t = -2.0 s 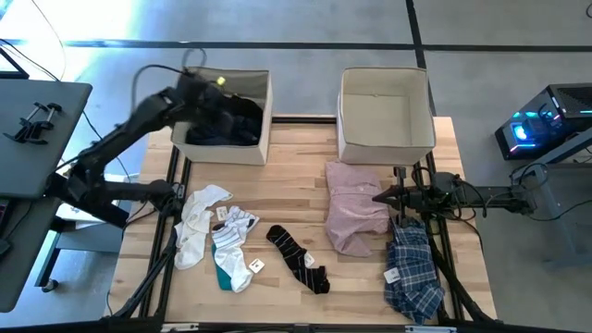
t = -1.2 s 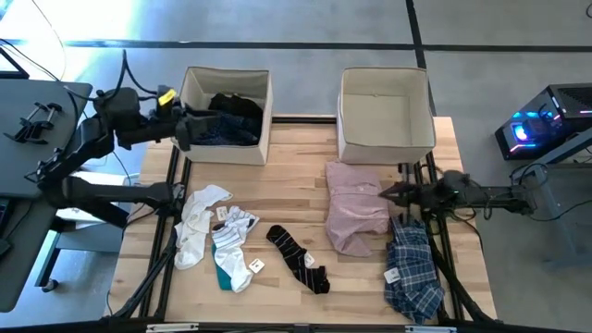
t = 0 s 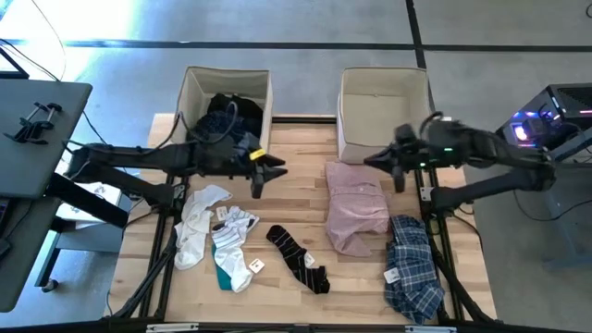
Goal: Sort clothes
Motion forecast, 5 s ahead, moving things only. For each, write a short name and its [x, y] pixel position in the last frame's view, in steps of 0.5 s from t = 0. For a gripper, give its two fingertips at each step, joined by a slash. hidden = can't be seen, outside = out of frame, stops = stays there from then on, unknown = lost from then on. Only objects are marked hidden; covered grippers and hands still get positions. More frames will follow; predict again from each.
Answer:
pink shirt: [355, 207] [355, 207] [355, 207] [349, 209] [343, 211] [330, 203] [330, 163] [349, 110] [378, 68] [381, 84] [379, 99]
robot's left gripper: [286, 164]/[288, 171] [292, 175]/[294, 183] [292, 182]/[293, 190] [292, 186]/[292, 194] [291, 185]/[292, 193] [292, 185]/[292, 193] [292, 185]/[293, 193] [292, 181]/[294, 189] stops
robot's right gripper: [364, 162]/[364, 162] [355, 197]/[357, 186] [345, 208]/[344, 193] [349, 213]/[350, 206] [333, 204]/[333, 204] [334, 188]/[334, 188] [341, 152]/[341, 152] [377, 86]/[377, 86] [404, 37]/[404, 37] [388, 62]/[388, 61] [382, 96]/[382, 96]

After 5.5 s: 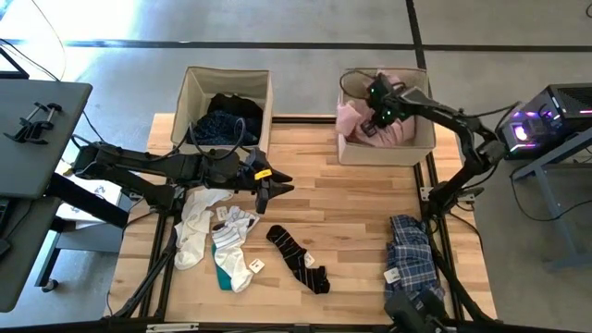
robot's left gripper: [293, 180]/[294, 187] [293, 181]/[294, 187] [291, 182]/[293, 189] [287, 185]/[289, 192] [285, 186]/[288, 193] stops
robot's right gripper: [378, 123]/[378, 123] [380, 142]/[382, 140] [379, 131]/[387, 125] [379, 107]/[388, 101] [353, 118]/[361, 109] [333, 158]/[335, 145] [328, 208]/[327, 194] [366, 252]/[370, 241] [409, 251]/[417, 241] [416, 261]/[429, 248] [403, 265]/[410, 259]

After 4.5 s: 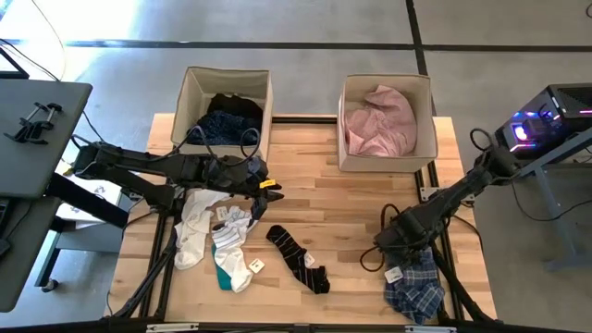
blue plaid shorts: [413, 270] [404, 278] [376, 276] [355, 239] [334, 202] [314, 172] [315, 165] [317, 168] [312, 174] [306, 164] [289, 127]
black striped sock: [311, 275] [311, 275] [311, 275] [306, 273] [302, 271] stops
robot's left gripper: [282, 189]/[284, 196] [282, 186]/[284, 193] [282, 182]/[285, 189] [289, 177]/[292, 185] [297, 163]/[298, 173] [299, 147]/[302, 168] [314, 148]/[318, 170] [321, 165]/[322, 172] [313, 172]/[314, 174] [310, 162]/[311, 164] [294, 119]/[294, 122]
robot's right gripper: [416, 261]/[429, 248] [403, 265]/[410, 259] [383, 257]/[384, 257] [346, 220]/[346, 220] [334, 178]/[335, 178] [322, 161]/[322, 161] [316, 161]/[316, 161] [315, 165]/[316, 163] [335, 171]/[339, 163] [358, 171]/[364, 163] [357, 180]/[364, 173]

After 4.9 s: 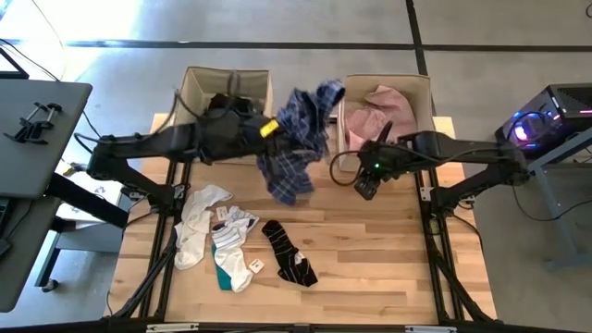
blue plaid shorts: [299, 141] [251, 74] [198, 51] [208, 80] [218, 103] [225, 117] [225, 116] [225, 115] [225, 113] [226, 111] [227, 109]
robot's left gripper: [299, 131]/[300, 134] [245, 44]/[247, 48] outside [212, 38]/[214, 40] [237, 86]/[238, 87] [239, 119]/[241, 120] [236, 112]/[246, 114] [234, 101]/[242, 108] [227, 140]/[233, 146] [233, 122]/[239, 127] [227, 117]/[233, 123]
robot's right gripper: [359, 179]/[366, 171] [343, 183]/[349, 176] [340, 183]/[346, 176] [339, 182]/[345, 175] [339, 191]/[345, 184] [339, 196]/[346, 190] [339, 197]/[346, 190] [339, 188]/[346, 181] [339, 184]/[347, 177] stops

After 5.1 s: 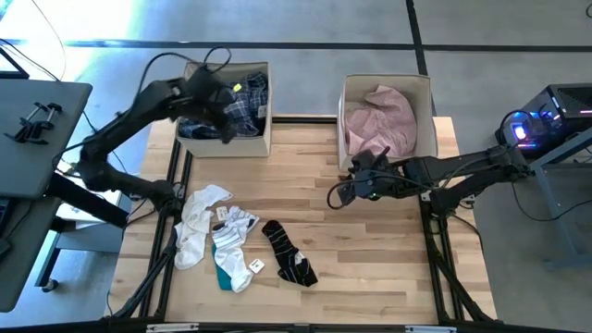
black striped sock with tag: [282, 244] [282, 244] [282, 244] [282, 244] [282, 244] [283, 245] [284, 245] [286, 241] [289, 235] [288, 235] [288, 230]
black striped sock: [298, 270] [298, 270] [298, 270] [298, 270] [298, 270] [298, 269] [299, 268] [307, 258] [316, 247] stops
robot's left gripper: [228, 119]/[234, 126] [250, 168]/[250, 180] [275, 218]/[275, 230] [282, 248]/[282, 260] [291, 257]/[291, 276] [282, 251]/[284, 267] [284, 259]/[285, 260] [282, 249]/[282, 250] [296, 238]/[299, 245] [275, 225]/[275, 238] [279, 231]/[279, 232]
robot's right gripper: [340, 177]/[348, 171] [342, 167]/[351, 161] [340, 176]/[348, 169] [341, 181]/[348, 173] [341, 184]/[347, 175] stops

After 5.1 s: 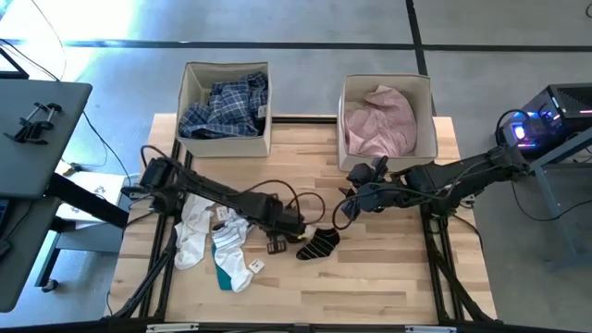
black striped sock with tag: [289, 228] [256, 167] [212, 107] [205, 96] stops
black striped sock: [318, 244] [318, 244] [318, 244] [318, 244] [318, 244] [318, 244] [318, 244] [318, 244] [318, 244] [308, 242] [290, 203]
robot's left gripper: [279, 227]/[279, 227] [255, 159]/[255, 159] [206, 99]/[207, 99] [193, 84]/[196, 85] [199, 79]/[211, 81] [257, 134]/[262, 141] [294, 204]/[296, 212] [319, 244]/[319, 254] [318, 242]/[318, 252] [305, 248]/[305, 248] [290, 194]/[290, 194]
robot's right gripper: [340, 188]/[346, 180] [337, 188]/[344, 180] [337, 188]/[344, 180] [337, 188]/[344, 180] [337, 188]/[344, 180] [337, 187]/[344, 178] [339, 204]/[345, 195] stops

